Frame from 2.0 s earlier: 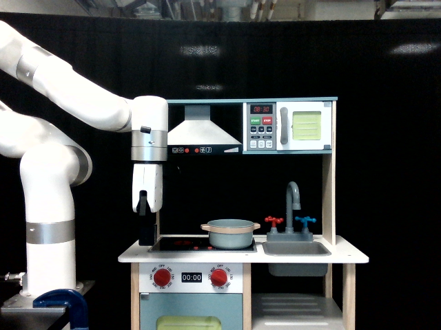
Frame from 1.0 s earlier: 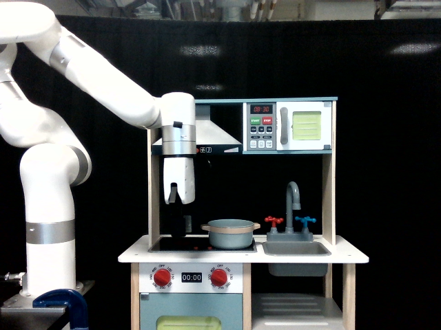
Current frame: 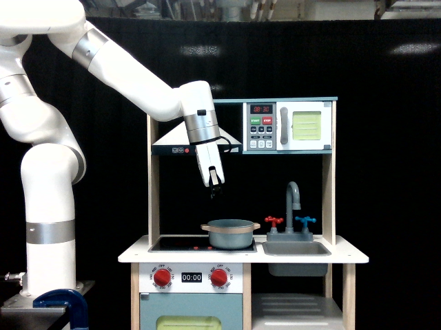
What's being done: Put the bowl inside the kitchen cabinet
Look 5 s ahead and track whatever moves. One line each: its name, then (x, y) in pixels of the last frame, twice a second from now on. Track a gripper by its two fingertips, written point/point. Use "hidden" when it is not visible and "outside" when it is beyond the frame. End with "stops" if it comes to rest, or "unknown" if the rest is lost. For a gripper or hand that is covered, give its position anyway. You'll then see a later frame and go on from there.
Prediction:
gripper: (219, 206)/(220, 213) (220, 207)/(223, 221) (218, 208)/(224, 226) (219, 212)/(221, 233) (222, 211)/(225, 234) (228, 212)/(228, 236) (229, 215)/(230, 238) (231, 217)/(231, 240) (230, 219)/(232, 243) stops

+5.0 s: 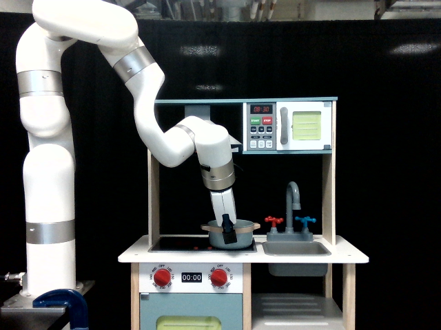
gray-blue toy pot: (231, 234) (223, 228) (225, 228) (224, 223) (227, 247) (230, 272) (267, 299) (295, 305) (301, 311) stops
gripper: (228, 222)/(231, 245) (229, 234)/(229, 239) (230, 235)/(230, 235) (228, 232)/(228, 232) (225, 256)/(225, 256) (240, 285)/(240, 285) (274, 311)/(274, 311) (302, 319)/(302, 319) (309, 325)/(309, 325) (306, 310)/outside (301, 305)/outside

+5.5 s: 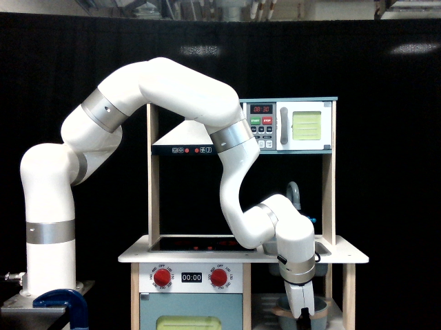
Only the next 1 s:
gripper: (297, 303)/outside (295, 297)/(304, 328) (293, 289)/(302, 320)

